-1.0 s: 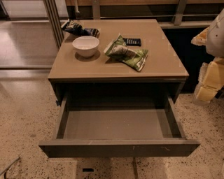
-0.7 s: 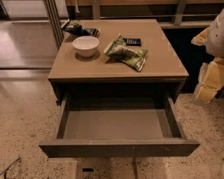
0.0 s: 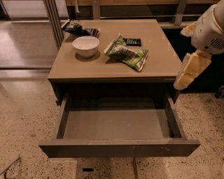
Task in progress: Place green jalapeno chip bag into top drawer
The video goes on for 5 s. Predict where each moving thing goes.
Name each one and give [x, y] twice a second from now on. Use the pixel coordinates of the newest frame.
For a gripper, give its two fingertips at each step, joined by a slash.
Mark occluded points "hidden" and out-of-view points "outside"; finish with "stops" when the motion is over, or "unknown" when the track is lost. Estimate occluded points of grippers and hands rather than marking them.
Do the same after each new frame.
green jalapeno chip bag: [126, 54] [126, 54] [126, 54] [126, 54] [126, 54] [126, 54] [126, 54] [126, 54] [126, 53] [126, 55] [126, 59]
robot gripper with yellow fingers: [178, 87]/[181, 33] [158, 67]/[168, 19] [142, 55]/[157, 14] [133, 57]/[147, 21] [127, 60]/[141, 28] [125, 63]/[139, 31] [123, 63]/[137, 34] [124, 59]/[134, 39] [126, 52]/[127, 48] [126, 52]/[128, 49] [126, 55]/[128, 51]

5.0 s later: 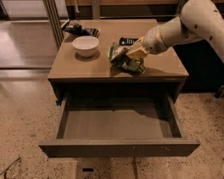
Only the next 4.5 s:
green jalapeno chip bag: [126, 59] [127, 66] [126, 71] [125, 78] [129, 97] [132, 115] [135, 124] stops
robot gripper with yellow fingers: [126, 55]/[128, 51] [126, 61]/[128, 57] [124, 65]/[126, 61] [124, 72]/[125, 67] [128, 92]/[128, 88] [132, 111]/[132, 107] [135, 120]/[135, 116] stops

